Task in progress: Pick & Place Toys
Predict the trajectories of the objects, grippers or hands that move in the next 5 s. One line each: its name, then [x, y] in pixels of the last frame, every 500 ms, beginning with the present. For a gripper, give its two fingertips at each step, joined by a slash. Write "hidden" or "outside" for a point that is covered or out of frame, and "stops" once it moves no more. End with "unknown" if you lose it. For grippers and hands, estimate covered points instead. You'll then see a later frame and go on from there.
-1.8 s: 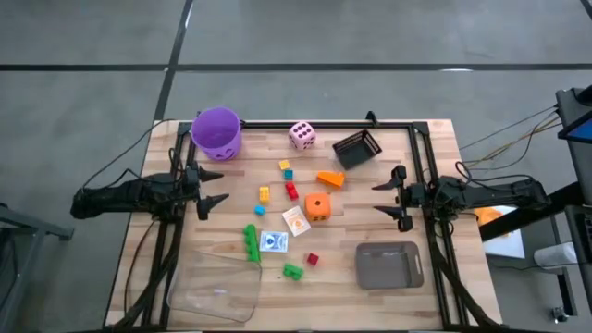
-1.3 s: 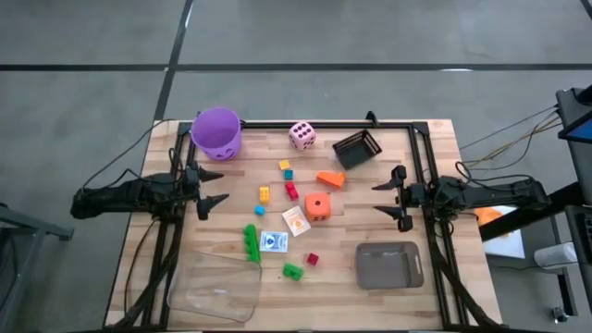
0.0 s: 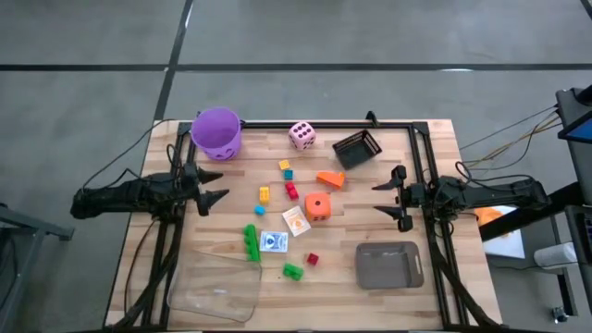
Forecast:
orange wedge block: [330, 179] [330, 179] [330, 179] [330, 179] [330, 179] [330, 179] [330, 179] [330, 179] [330, 179] [329, 177] [319, 167]
robot's left gripper: [223, 175]/[229, 190] [223, 175]/[229, 190] [227, 178]/[231, 194] [238, 179]/[242, 199] [242, 175]/[247, 196] stops
robot's right gripper: [373, 206]/[371, 190] [375, 202]/[373, 186] [376, 201]/[374, 186] [358, 192]/[361, 178] [327, 200]/[328, 185] [328, 184]/[330, 170] [329, 177]/[330, 163] [331, 184]/[330, 172] [332, 187]/[332, 177] [332, 185]/[332, 178] [321, 172]/[321, 164]

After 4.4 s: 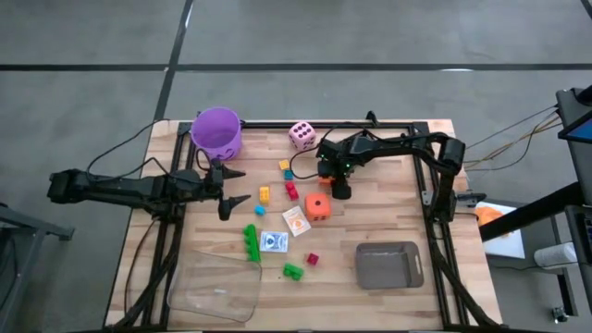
orange wedge block: [331, 179] [321, 169] [305, 170] [310, 197] [328, 228] [347, 237] [366, 246] [380, 258] [386, 275] [389, 283] [389, 283]
robot's right gripper: [332, 185]/[332, 178] [324, 175]/[324, 167] [299, 181]/[296, 173] [303, 207]/[298, 198] [331, 239]/[324, 231] [369, 241]/[368, 232] [380, 250]/[379, 242] [380, 262]/[379, 253] [382, 267]/[382, 253] [346, 265]/[344, 248] [345, 240]/[343, 224]

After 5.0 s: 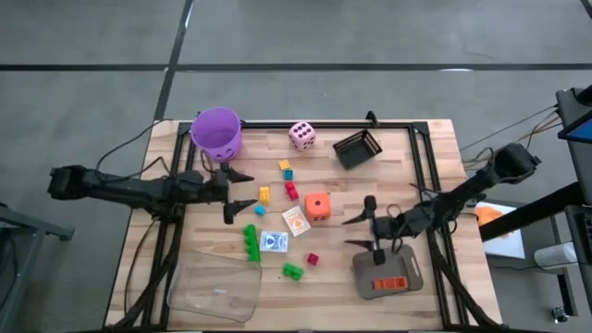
red toy brick: [291, 191] [291, 191] [291, 191] [291, 191] [291, 191] [291, 191] [291, 191] [294, 193] [300, 194] [306, 195] [306, 195]
robot's left gripper: [255, 180]/[258, 201] [279, 182]/[278, 206] [291, 177]/[284, 197] [293, 177]/[284, 196] [294, 182]/[284, 201] [295, 182]/[286, 200] [291, 179]/[284, 194] [288, 186]/[287, 189] [290, 184]/[288, 187] [289, 168]/[286, 184] [287, 163]/[286, 179]
robot's right gripper: [345, 240]/[343, 224] [357, 229]/[355, 213] stops

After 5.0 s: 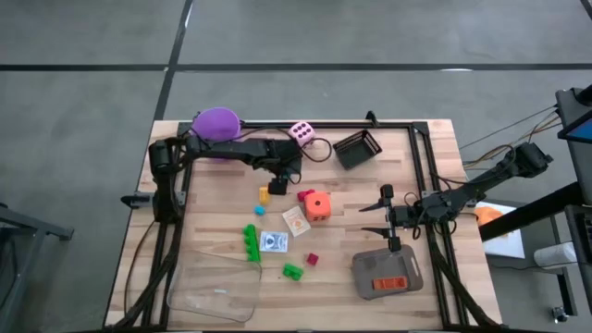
red toy brick: [306, 195] [306, 195] [306, 195] [306, 195] [306, 195] [306, 195] [306, 193] [305, 191] [314, 182] [320, 185] [322, 186]
robot's left gripper: [287, 163]/[286, 179] [287, 172]/[284, 187] [285, 180]/[283, 194] [295, 184]/[291, 199] [302, 190]/[301, 205] [301, 187]/[301, 202] [303, 190]/[303, 198] [301, 187]/[301, 193] [308, 175]/[309, 182] [316, 182]/[316, 190] [314, 184]/[315, 191]
robot's right gripper: [361, 228]/[359, 212] [361, 228]/[359, 212] [361, 228]/[359, 212] [361, 228]/[359, 212] [360, 227]/[359, 212] [360, 227]/[359, 211] [360, 227]/[359, 211] [360, 227]/[359, 211] [355, 211]/[356, 197] [338, 202]/[340, 188] [326, 198]/[328, 185]

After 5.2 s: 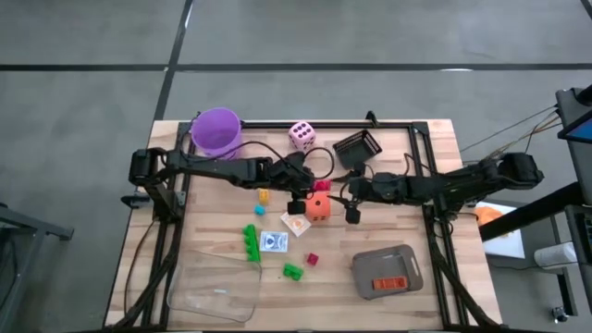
red toy brick: [321, 186] [314, 187] [315, 187] [315, 187] [315, 189] [315, 191] [316, 192] [317, 194] [325, 216] [365, 240] [371, 253]
robot's left gripper: [315, 183]/[315, 191] [307, 183]/[307, 191] [310, 183]/[310, 191] [310, 184]/[310, 191] [309, 184]/[309, 192] [311, 184]/[311, 192] [311, 185]/[311, 193] [310, 181]/[309, 198] [284, 179]/[285, 196] stops
robot's right gripper: [327, 195]/[330, 181] [334, 193]/[338, 177] [326, 198]/[329, 177] [316, 202]/[318, 181] [317, 197]/[318, 184] [317, 197]/[318, 187] [318, 196]/[318, 189] [319, 200]/[319, 193] [323, 220]/[321, 213] [369, 245]/[368, 239] [388, 263]/[388, 257]

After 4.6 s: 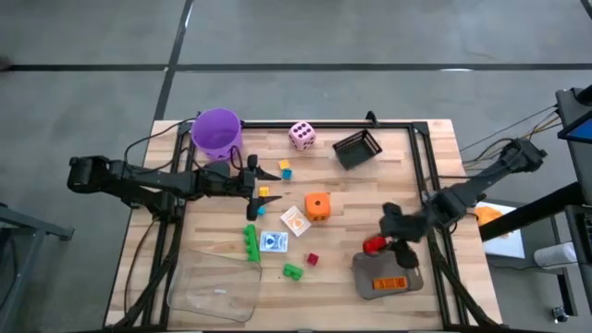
red toy brick: [375, 244] [371, 255] [367, 267] [364, 276] stops
long green toy brick: [252, 243] [252, 243] [252, 243] [252, 243] [252, 243] [252, 243] [252, 243] [252, 245] [251, 247] [256, 253] [269, 259]
robot's left gripper: [281, 180]/[282, 197] [281, 179]/[282, 196] [281, 178]/[282, 195] [281, 178]/[282, 195] [279, 182]/[281, 198] [259, 196]/[265, 208] [248, 219]/[259, 223] [244, 229]/[256, 233] [244, 230]/[254, 234] [252, 226]/[252, 226] [259, 215]/[259, 215]
robot's right gripper: [378, 250]/[377, 244] [387, 266]/[387, 259] [381, 280]/[381, 259] [370, 271]/[369, 249] [359, 250]/[358, 229] [364, 244]/[362, 223] stops

